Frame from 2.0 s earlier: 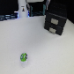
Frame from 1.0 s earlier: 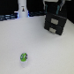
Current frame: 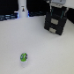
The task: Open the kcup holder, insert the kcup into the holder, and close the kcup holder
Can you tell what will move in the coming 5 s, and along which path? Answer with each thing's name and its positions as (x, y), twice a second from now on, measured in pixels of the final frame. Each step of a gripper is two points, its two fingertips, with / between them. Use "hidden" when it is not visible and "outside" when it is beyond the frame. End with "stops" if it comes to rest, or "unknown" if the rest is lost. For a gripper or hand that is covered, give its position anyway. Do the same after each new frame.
robot gripper with teal finger pads: (52, 15)/(61, 18) (51, 19)/(61, 21) (50, 21)/(59, 24) (50, 22)/(59, 24) (50, 22)/(58, 24) (54, 23)/(57, 24) (54, 25)/(55, 26) (54, 24)/(56, 25) (53, 20)/(57, 21) (51, 19)/(59, 21) (50, 19)/(59, 21)

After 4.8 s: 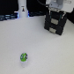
black k-cup holder drawer with silver handle: (55, 20) (55, 20) (55, 20) (55, 20) (55, 21) (55, 21) (55, 22) (55, 23) (54, 24) stops
robot gripper with teal finger pads: (50, 19)/(60, 21) (50, 20)/(59, 22) (50, 20)/(59, 23) (49, 21)/(59, 24) (50, 22)/(58, 25) (50, 23)/(58, 25) (50, 25)/(57, 27) (49, 27)/(56, 30) (48, 30)/(56, 33) (46, 31)/(56, 37) (44, 31)/(56, 39)

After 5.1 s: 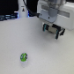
black k-cup holder drawer with silver handle: (54, 24) (54, 24) (54, 24) (54, 24) (54, 24) (54, 24) (54, 25) (54, 26) (54, 27) stops
robot gripper with teal finger pads: (44, 31)/(56, 39) (47, 31)/(59, 36) (48, 30)/(60, 34) (48, 29)/(59, 33) (48, 29)/(58, 32) (49, 29)/(57, 31) (48, 30)/(57, 32) (48, 32)/(57, 34) (47, 34)/(56, 37) (42, 35)/(52, 40) (37, 36)/(48, 44)

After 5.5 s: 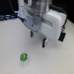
white k-cup with green lid: (24, 60) (24, 60) hidden hidden hidden hidden (24, 60) (24, 59) (27, 53) (35, 42) (43, 31)
robot gripper with teal finger pads: (32, 37)/(43, 47) (22, 40)/(30, 53) (20, 46)/(23, 60) (20, 52)/(22, 66) (20, 54)/(23, 68) (22, 54)/(25, 68) (24, 54)/(27, 68) (23, 56)/(26, 66) (26, 50)/(30, 59) (33, 38)/(38, 47) (40, 27)/(47, 33)

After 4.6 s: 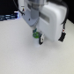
white k-cup with green lid: (37, 39) (45, 29) (52, 22) (56, 18) (59, 15) (60, 14) (58, 16) (56, 19) (56, 19) (56, 20) (55, 21)
robot gripper with teal finger pads: (34, 35)/(40, 44) (41, 26)/(49, 31) (48, 20)/(56, 23) (52, 17)/(60, 19) (55, 13)/(63, 16) (56, 13)/(63, 15) (55, 14)/(62, 17) (53, 17)/(60, 19) (54, 17)/(60, 19) (53, 19)/(59, 21) (52, 20)/(58, 22)

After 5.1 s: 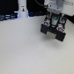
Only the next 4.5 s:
white k-cup with green lid: (54, 22) (54, 22) (54, 24) (54, 24) (54, 24) (54, 24) hidden hidden hidden hidden
black k-cup holder drawer with silver handle: (54, 28) (54, 28) (54, 28) (54, 28) (54, 28) (54, 27) (54, 27) (54, 27) (54, 26) (54, 25)
robot gripper with teal finger pads: (52, 20)/(58, 22) (52, 21)/(58, 23) (50, 20)/(60, 23) (51, 17)/(63, 20) (48, 19)/(62, 22) (47, 27)/(60, 29) (47, 30)/(60, 32) (47, 33)/(59, 35) (48, 33)/(59, 34) (49, 32)/(59, 32)

